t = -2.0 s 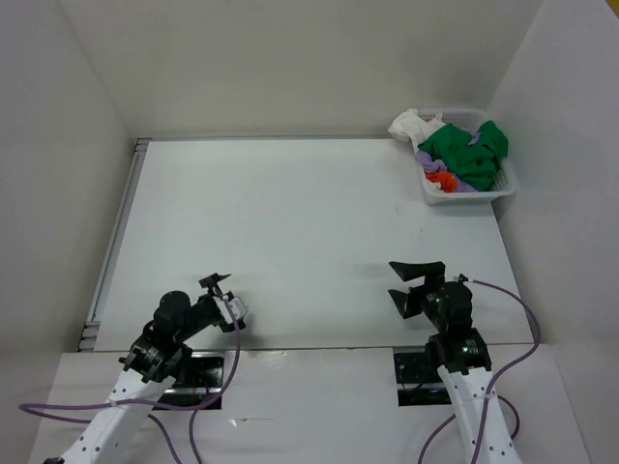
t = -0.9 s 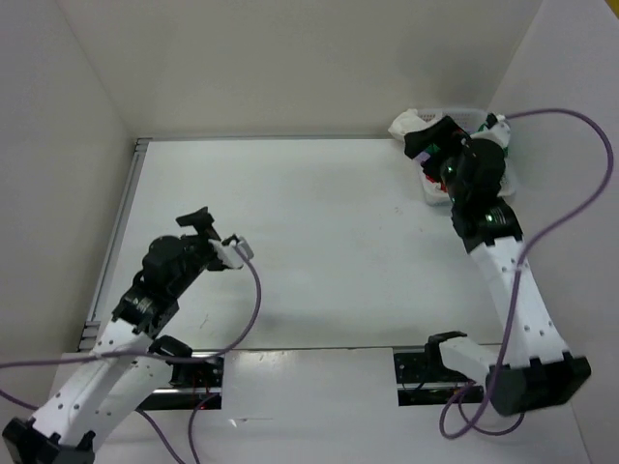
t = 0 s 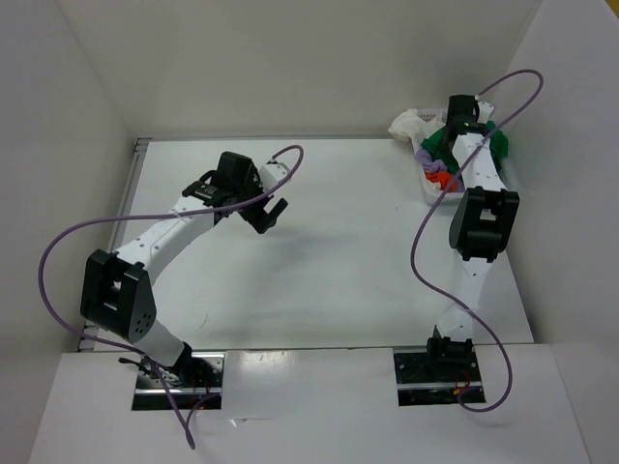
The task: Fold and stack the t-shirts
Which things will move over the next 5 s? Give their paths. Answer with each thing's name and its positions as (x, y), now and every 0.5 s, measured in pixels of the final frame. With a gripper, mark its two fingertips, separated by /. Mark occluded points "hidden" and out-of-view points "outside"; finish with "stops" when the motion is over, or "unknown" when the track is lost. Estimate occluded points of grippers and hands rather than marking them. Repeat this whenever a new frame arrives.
green t-shirt: (466, 155) (466, 153) (449, 125) (407, 142) (324, 141) (296, 251) (293, 264) stops
lavender t-shirt: (451, 164) (451, 164) (440, 162) (440, 169) (441, 181) (446, 174) (447, 173) (451, 173) (456, 174) (453, 174) (449, 174)
white laundry basket: (463, 158) (463, 158) (455, 159) stops
robot's left gripper: (256, 201)/(274, 223) (255, 200)/(274, 222) (217, 176)/(245, 195) (171, 169)/(207, 183) (159, 178)/(196, 187) (150, 179)/(187, 187) (206, 216)/(230, 240) (261, 238)/(268, 270) (297, 263)/(294, 295) (318, 284)/(309, 314) (323, 304)/(323, 304)
robot's right gripper: (449, 153)/(468, 161) (464, 154)/(464, 154) (462, 79)/(462, 79) (431, 48)/(431, 48) (369, 7)/(369, 7) (309, 149)/(330, 143) (367, 192)/(367, 192) (409, 205)/(409, 205) (430, 206)/(430, 206) (403, 198)/(403, 198) (373, 200)/(382, 201)

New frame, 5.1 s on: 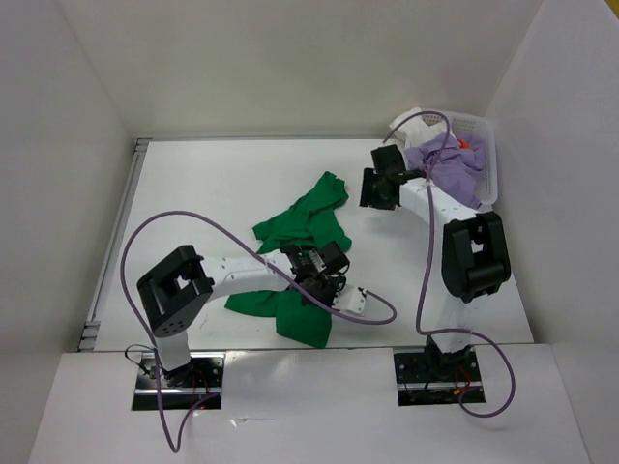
green t-shirt: (293, 264) (293, 264) (295, 262) (298, 260) (301, 245) (300, 225) (280, 244) (277, 244) (276, 244) (276, 244) (278, 236)
robot's left gripper: (323, 304)/(323, 304) (302, 293)/(298, 307) (337, 291)/(326, 313) (336, 328)/(318, 343) (311, 306)/(311, 306) (214, 212)/(214, 212) (195, 248)/(207, 276) (215, 157)/(234, 171) (256, 179)/(274, 190) (250, 194)/(261, 200) (246, 165)/(246, 165)
robot's right gripper: (362, 205)/(376, 207) (331, 231)/(342, 230) (346, 227)/(346, 227) (351, 221)/(351, 221) (360, 207)/(360, 207) (378, 188)/(378, 188) (377, 212)/(377, 212) (371, 219)/(371, 219) (364, 225)/(364, 225) (360, 227)/(360, 227) (349, 152)/(349, 152)

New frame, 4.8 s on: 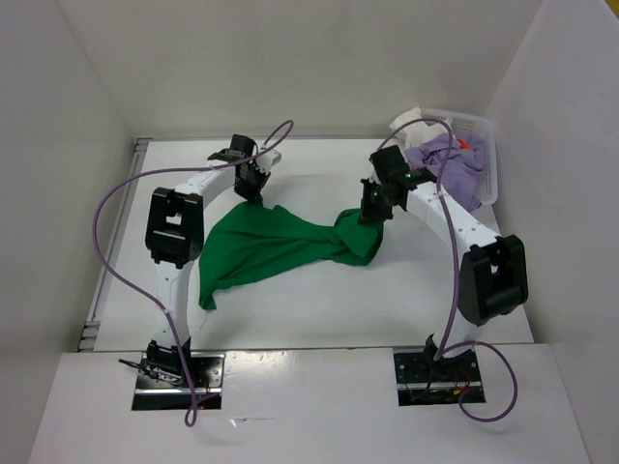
green t-shirt: (276, 244) (281, 226) (287, 208) (275, 241) (262, 251) (264, 251) (278, 246) (279, 243) (279, 239) stops
robot's left gripper: (258, 201)/(258, 201) (161, 56)/(161, 56) (187, 183)/(187, 183) (181, 259)/(181, 259) (177, 261)/(177, 261) (176, 262)/(176, 262) (175, 262)/(175, 262) (176, 261)/(176, 261) (176, 259)/(176, 259) (177, 259)/(177, 259) (162, 263)/(162, 263)
robot's right gripper: (359, 221)/(359, 221) (382, 89)/(382, 89) (366, 210)/(366, 210) (352, 282)/(368, 286) (327, 263)/(346, 266) (336, 260)/(336, 260) (392, 247)/(395, 249) (359, 252)/(376, 259) (320, 304)/(338, 309) (323, 309)/(323, 309) (369, 299)/(369, 299)

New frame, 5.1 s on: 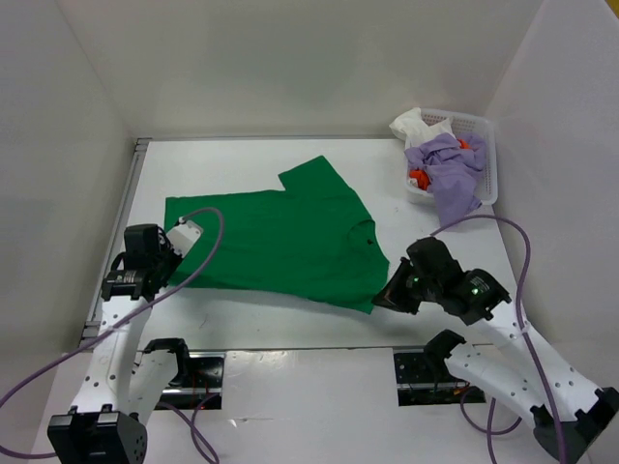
green t-shirt: (283, 240) (282, 240) (276, 239) (274, 235) (274, 235) (274, 235) (273, 237) (272, 238) (268, 253) stops
robot's left gripper: (161, 264)/(161, 264) (163, 265)/(163, 265) (168, 262)/(168, 262) (166, 253)/(166, 253) (165, 253)/(167, 254) (129, 242)/(153, 247) (160, 270)/(178, 276) (170, 272)/(170, 272) (147, 293)/(160, 300) (123, 213)/(144, 219) (158, 209)/(176, 210)
robot's right gripper: (372, 301)/(372, 301) (374, 295)/(374, 295) (369, 249)/(369, 249) (362, 232)/(362, 232) (357, 223)/(366, 227) (376, 244)/(395, 253) (370, 271)/(387, 282) (381, 275)/(381, 275) (374, 286)/(403, 303) (332, 181)/(351, 187) (319, 169)/(336, 173)

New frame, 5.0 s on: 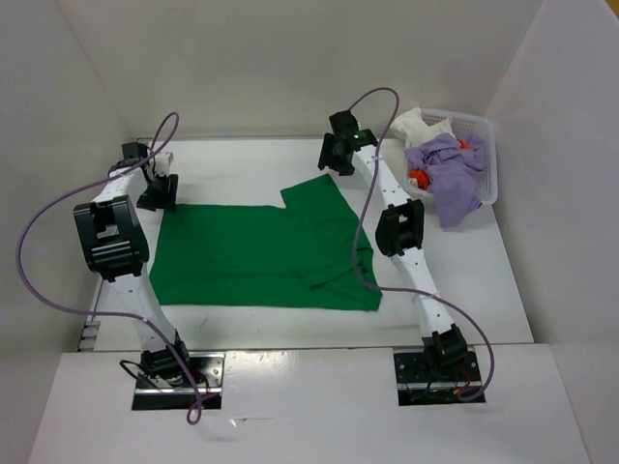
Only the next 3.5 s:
green t-shirt: (268, 253) (268, 253) (268, 253) (267, 260) (265, 266) (264, 272) stops
robot's left gripper: (157, 209)/(176, 211) (162, 208)/(179, 208) (176, 207)/(176, 207) (162, 210)/(162, 210) (163, 231)/(163, 231) (167, 245)/(167, 245) (157, 249)/(170, 261) (164, 254)/(174, 266)
robot's right gripper: (321, 171)/(337, 175) (309, 176)/(323, 178) (321, 181)/(321, 181) (332, 216)/(332, 216) (349, 256)/(349, 256) (337, 273)/(337, 273) (337, 284)/(337, 284) (336, 285)/(336, 285)

